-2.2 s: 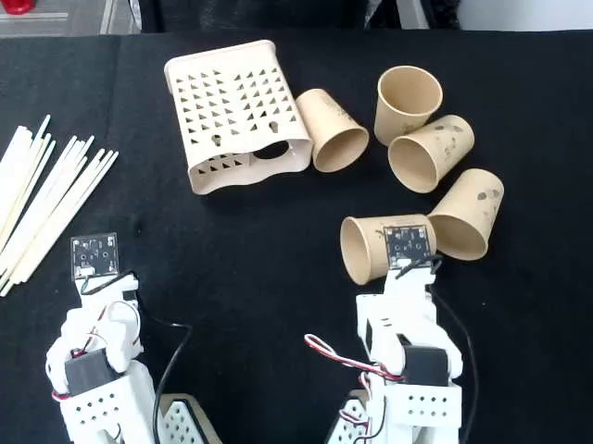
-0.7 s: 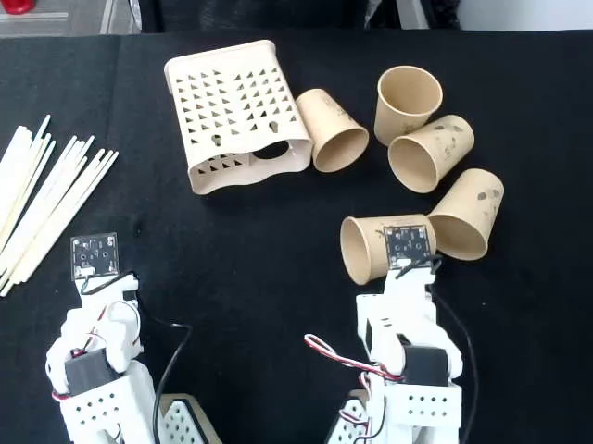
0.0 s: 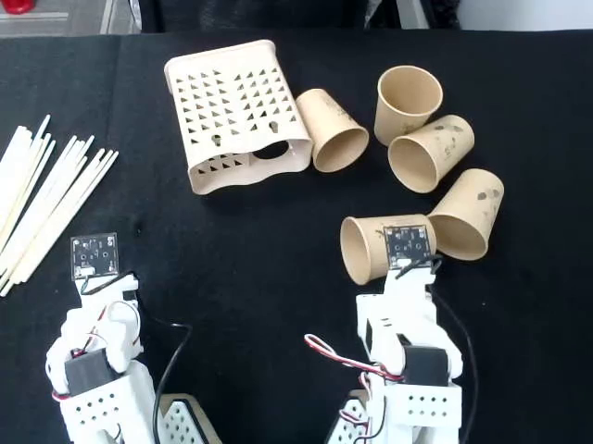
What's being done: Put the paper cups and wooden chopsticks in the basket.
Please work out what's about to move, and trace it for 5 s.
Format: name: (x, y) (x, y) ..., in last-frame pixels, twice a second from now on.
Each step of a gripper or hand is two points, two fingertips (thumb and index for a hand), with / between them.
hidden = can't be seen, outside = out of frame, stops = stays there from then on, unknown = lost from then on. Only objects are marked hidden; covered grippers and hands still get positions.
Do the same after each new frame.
beige plastic basket: (238, 117) (238, 117) (238, 117) (238, 117) (238, 117) (238, 117) (238, 117) (238, 116) (233, 110) (235, 120) (226, 155)
brown paper cup: (385, 247) (385, 247) (385, 245) (385, 237) (384, 229) (383, 221) (383, 215) (384, 214) (387, 210) (387, 210) (384, 213)
left gripper: (102, 289)/(111, 287) (102, 289)/(111, 287) (102, 289)/(111, 287) (105, 281)/(117, 279) (120, 241)/(145, 238) (135, 202)/(173, 198) (150, 171)/(197, 167) (168, 171)/(204, 169) (177, 158)/(197, 156) (177, 156)/(189, 155) (151, 161)/(163, 161)
right gripper: (389, 276)/(399, 275) (389, 276)/(399, 275) (383, 275)/(393, 273) (366, 264)/(377, 262) (363, 236)/(375, 233) (361, 207)/(374, 204) (357, 185)/(372, 181) (352, 190)/(370, 186) (345, 194)/(377, 189) (339, 194)/(373, 188) (355, 197)/(390, 191)

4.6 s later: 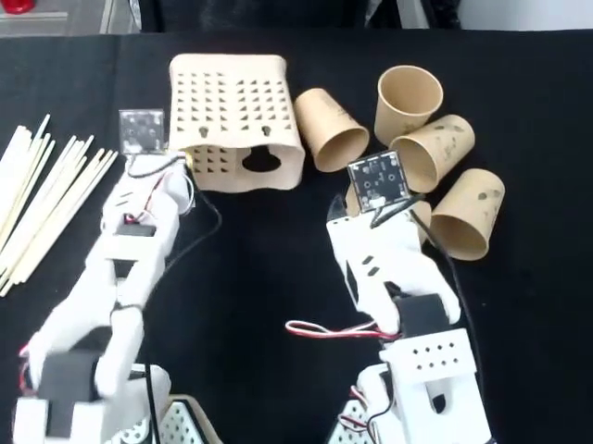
beige plastic basket: (235, 123) (223, 163) (204, 154) stops
brown paper cup: (331, 130) (331, 130) (331, 130) (331, 130) (331, 130) (331, 130) (326, 139) (331, 143) (358, 120) (263, 102) (246, 105)
left gripper: (176, 156)/(188, 155) (145, 162)/(157, 162) (137, 135)/(150, 132) (85, 162)/(107, 155) (33, 189)/(64, 178) (7, 225)/(46, 206) (15, 253)/(58, 227) (21, 258)/(64, 232) (38, 270)/(79, 244) (43, 273)/(82, 247) (43, 273)/(82, 247)
right gripper: (338, 194)/(372, 188) (359, 198)/(394, 191) (386, 195)/(423, 189) (371, 179)/(397, 156) (355, 162)/(370, 123) (343, 150)/(352, 107) (340, 150)/(348, 125) (350, 144)/(359, 135) (375, 112)/(386, 105) (281, 76)/(294, 70) (263, 87)/(276, 80)

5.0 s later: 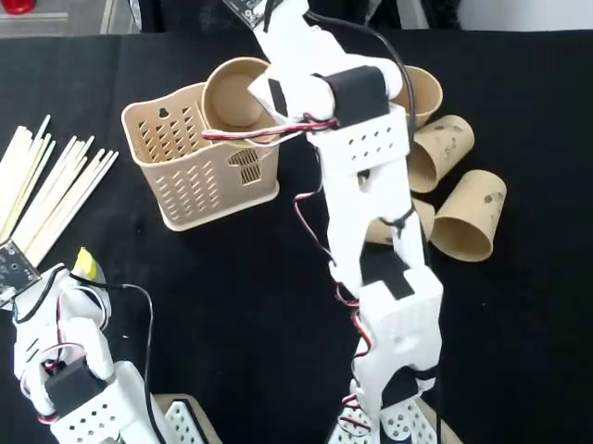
brown paper cup: (246, 105) (247, 105) (244, 111) (240, 116) stops
brown paper cup: (386, 215) (386, 215) (386, 215) (386, 215) (386, 215) (394, 221) (398, 213) (358, 154) (294, 68) (243, 41) (226, 48)
brown paper cup: (470, 216) (470, 216) (470, 216) (470, 216) (470, 216) (476, 218) (481, 220) stops
left gripper: (43, 273)/(82, 247) (51, 270)/(92, 247) stops
right gripper: (263, 87)/(276, 80) (261, 89)/(281, 77) (304, 122)/(329, 101) (347, 154)/(377, 125) (367, 188)/(400, 158) (372, 206)/(392, 191) (385, 199)/(397, 190) (363, 141)/(374, 135) (319, 58)/(331, 55) (271, 29)/(284, 29) (252, 37)/(264, 37)

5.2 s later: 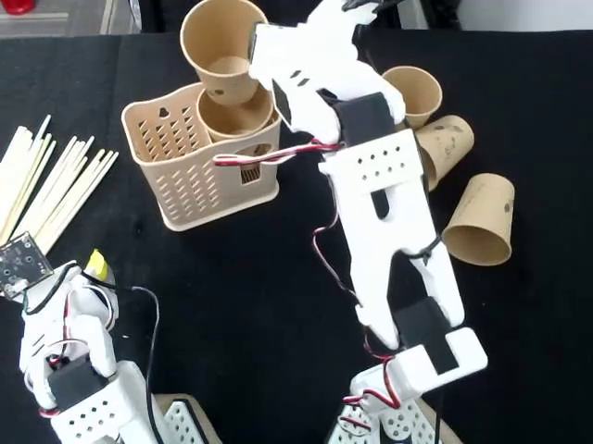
brown paper cup: (225, 49) (222, 68) (227, 82) (232, 96) (236, 112) stops
brown paper cup: (407, 105) (407, 105) (407, 105) (407, 105) (407, 105) (407, 105) (406, 105) (399, 92) (383, 61) (293, 59) (232, 75)
right gripper: (252, 40)/(264, 40) (250, 56)/(262, 55) (246, 68)/(266, 63) (242, 79)/(271, 71) (277, 82)/(311, 74) (386, 83)/(423, 85) (422, 92)/(453, 96) (417, 84)/(436, 87) (406, 56)/(420, 58) (325, 46)/(339, 45) (263, 56)/(276, 52)
hand on the right: outside outside outside outside outside (502, 442)/(517, 391) (481, 442)/(528, 402) (476, 442)/(536, 425) outside outside outside

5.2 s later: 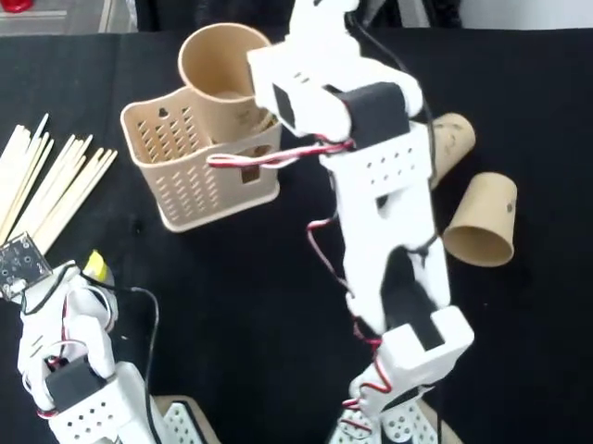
brown paper cup: (228, 81) (231, 93) (234, 104) stops
brown paper cup: (481, 220) (481, 220) (481, 220) (481, 220) (481, 220) (480, 220) (484, 220) (494, 221) (471, 178) (357, 98) (251, 84)
right gripper: (255, 62)/(269, 57) (264, 69)/(286, 59) (273, 77)/(303, 60) (370, 93)/(407, 66) (459, 187)/(497, 145) (485, 229)/(519, 184) (494, 233)/(521, 198) (512, 223)/(523, 214) (490, 179)/(504, 174) (384, 83)/(397, 76) (274, 60)/(287, 54)

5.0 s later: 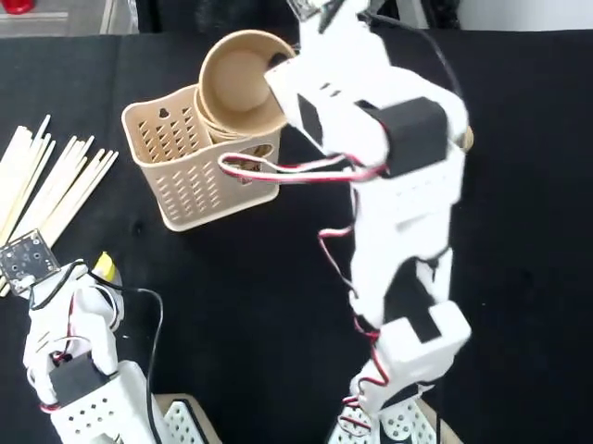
brown paper cup: (251, 84) (242, 87) (237, 97) (234, 104) stops
brown paper cup: (430, 153) (430, 153) (430, 153) (430, 153) (430, 153) (430, 152) (430, 152) (431, 151) (417, 127) (332, 85) (271, 57)
right gripper: (274, 60)/(287, 54) (265, 64)/(278, 57) (251, 70)/(264, 50) (280, 90)/(296, 61) (373, 128)/(400, 97) (431, 151)/(460, 122) (434, 150)/(455, 130) (438, 149)/(450, 138) (435, 120)/(448, 113) (359, 67)/(373, 61) (303, 33)/(318, 27)

